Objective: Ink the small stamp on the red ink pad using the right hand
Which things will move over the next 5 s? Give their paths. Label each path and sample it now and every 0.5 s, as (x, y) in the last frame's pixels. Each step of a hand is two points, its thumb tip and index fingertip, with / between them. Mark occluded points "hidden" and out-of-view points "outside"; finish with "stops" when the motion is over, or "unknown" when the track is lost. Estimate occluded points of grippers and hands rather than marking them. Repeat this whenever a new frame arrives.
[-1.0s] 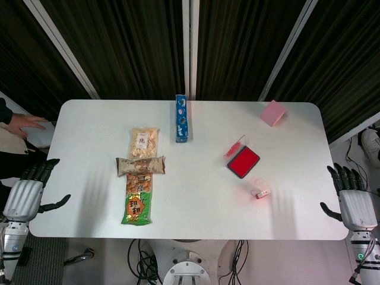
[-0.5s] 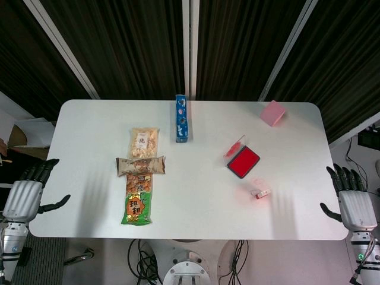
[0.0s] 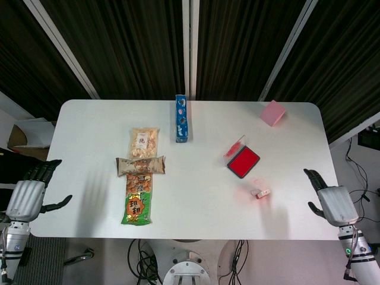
small stamp: (263, 194) (263, 194) (263, 194) (263, 194) (263, 194) (263, 193) (262, 179) (249, 160) (247, 160) (245, 160) (252, 168)
right robot hand: (309, 202)/(304, 170) (275, 201)/(264, 178) (267, 200)/(260, 182) (263, 198)/(258, 185) (262, 197)/(258, 185) (262, 196)/(259, 186) (261, 183)/(258, 172) (248, 164)/(242, 153) (246, 164)/(240, 153) (244, 164)/(237, 153) (250, 172)/(245, 160)

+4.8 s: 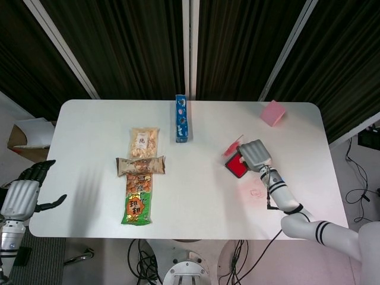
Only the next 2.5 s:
small stamp: (245, 158) (262, 183) (260, 188) (259, 191) stops
right robot hand: (244, 162)/(238, 150) (260, 186)/(255, 175) (260, 191)/(254, 179) (260, 194)/(253, 182) (263, 196)/(252, 179) (265, 197)/(251, 175)

